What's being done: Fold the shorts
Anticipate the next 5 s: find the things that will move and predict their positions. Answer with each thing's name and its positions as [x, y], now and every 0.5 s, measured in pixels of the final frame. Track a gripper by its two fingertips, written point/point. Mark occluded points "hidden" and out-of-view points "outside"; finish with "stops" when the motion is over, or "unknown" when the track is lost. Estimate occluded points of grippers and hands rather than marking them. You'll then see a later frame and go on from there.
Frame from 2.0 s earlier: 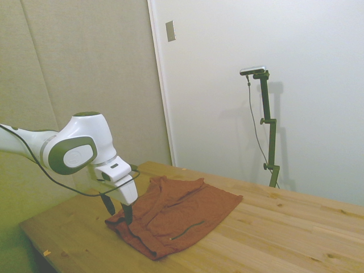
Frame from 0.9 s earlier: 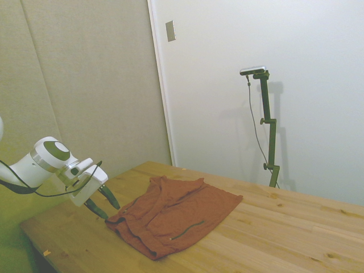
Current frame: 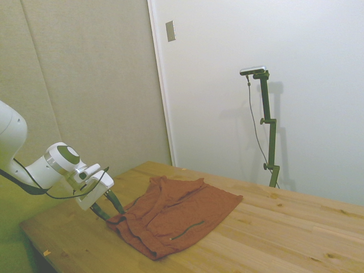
rust-red shorts: [172, 213] [172, 213] [172, 213] [172, 213] [170, 213] [167, 214] [166, 214] [172, 217] [177, 221] [178, 222] [180, 222]
gripper: [122, 212]/[111, 221] [122, 212]/[111, 220] [120, 214]/[112, 220] [120, 218]/[115, 221] [113, 221]/[113, 221] [103, 214]/[103, 214] [109, 200]/[109, 200] [134, 206]/[134, 206] [165, 236]/[165, 236] [177, 247]/[170, 239] [146, 219]/[133, 213]

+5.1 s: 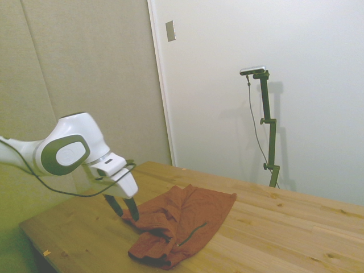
gripper: [136, 218]/[122, 214] [135, 205]/[123, 215] [131, 205]/[118, 216] [138, 209]/[126, 218] [144, 206]/[132, 215] [146, 207]/[137, 214] [143, 211]/[139, 214] [143, 212]/[143, 212] [152, 194]/[152, 194] [176, 188]/[176, 188] [197, 194]/[197, 194]

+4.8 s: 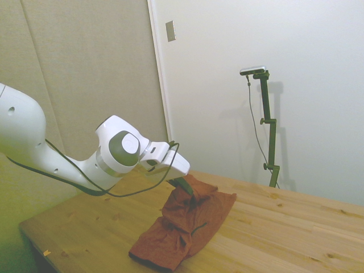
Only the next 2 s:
gripper: [189, 191]/[189, 191] [207, 192]/[207, 192] [221, 180]/[221, 180] [231, 170]/[226, 170] [179, 207]/[170, 201]

